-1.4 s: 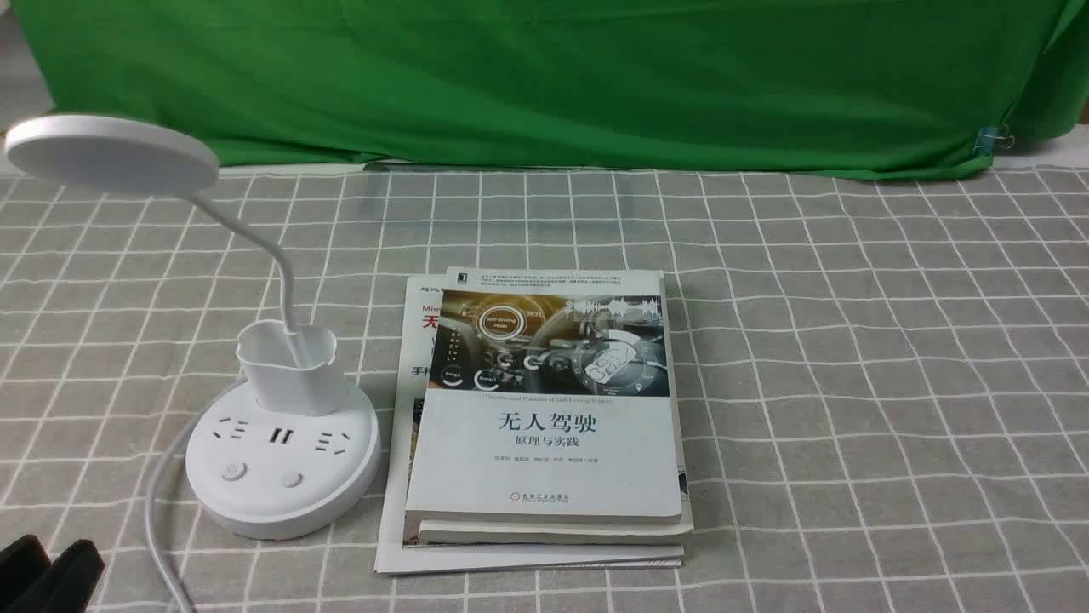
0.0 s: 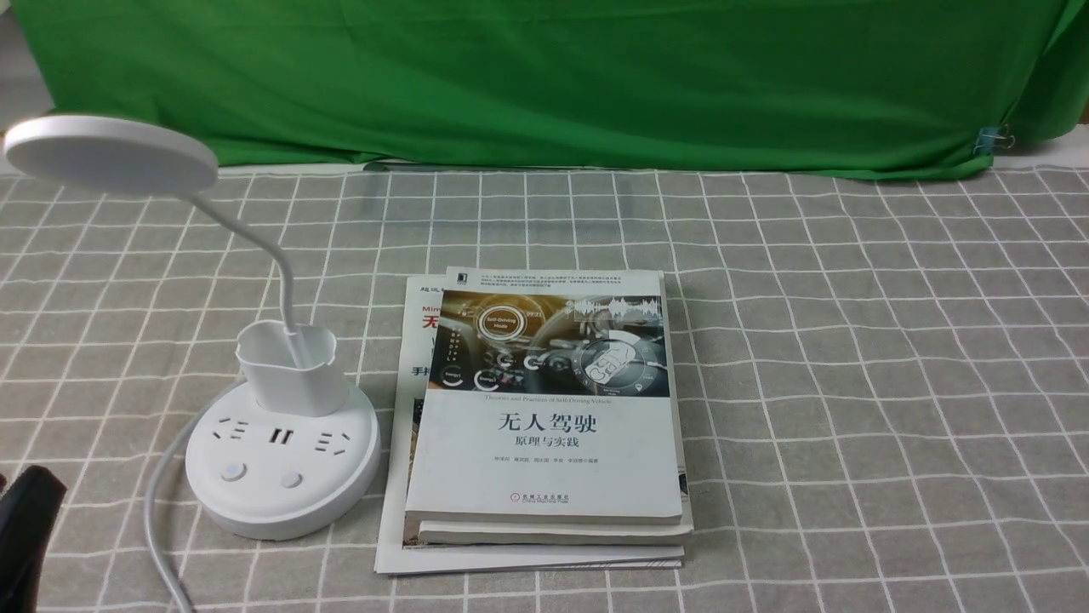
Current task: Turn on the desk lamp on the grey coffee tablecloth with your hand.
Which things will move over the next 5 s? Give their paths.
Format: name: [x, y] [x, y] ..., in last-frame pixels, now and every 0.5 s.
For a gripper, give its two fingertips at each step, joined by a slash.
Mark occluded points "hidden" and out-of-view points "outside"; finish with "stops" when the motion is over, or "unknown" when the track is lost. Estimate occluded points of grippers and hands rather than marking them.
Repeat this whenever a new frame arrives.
robot's left gripper: outside/[36, 483] outside outside/[41, 403] [67, 444]/[110, 441] [82, 458]/[102, 458] [88, 446]/[90, 446] [118, 450]/[120, 450] [180, 523]/[182, 524] [197, 515]/[199, 515] [242, 436]/[244, 436] [265, 444]/[267, 444]

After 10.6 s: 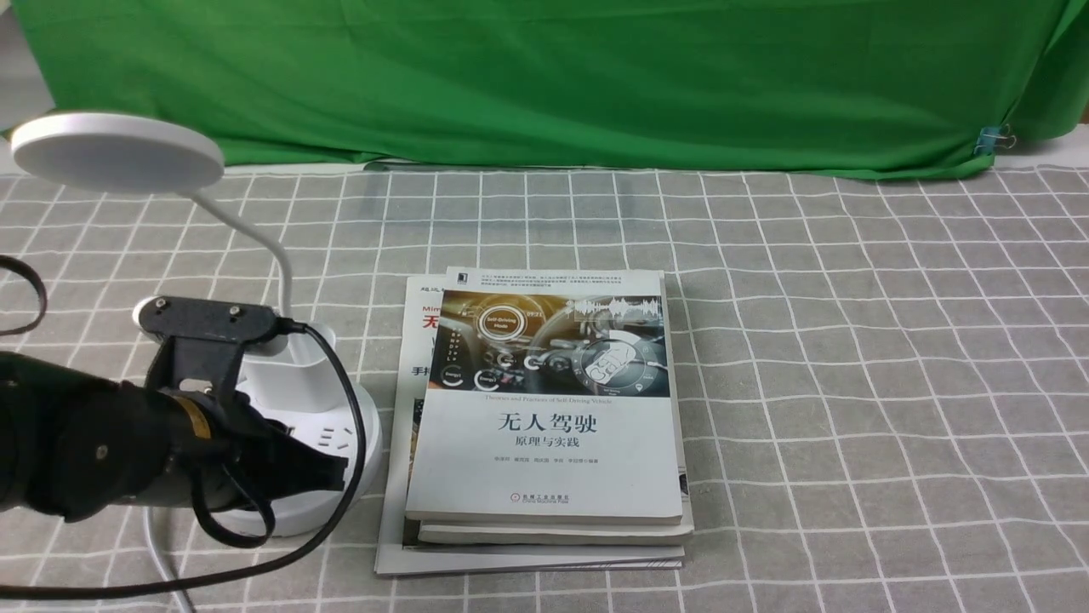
robot's left gripper: [289, 465]/[290, 465] [290, 466]/[291, 466] [291, 466]/[292, 466] [293, 464]/[294, 464] [293, 446]/[294, 446] [305, 460]/[306, 460] [265, 441]/[266, 442] [157, 528]/[159, 528] [0, 505]/[2, 506] [8, 507]/[9, 507] outside

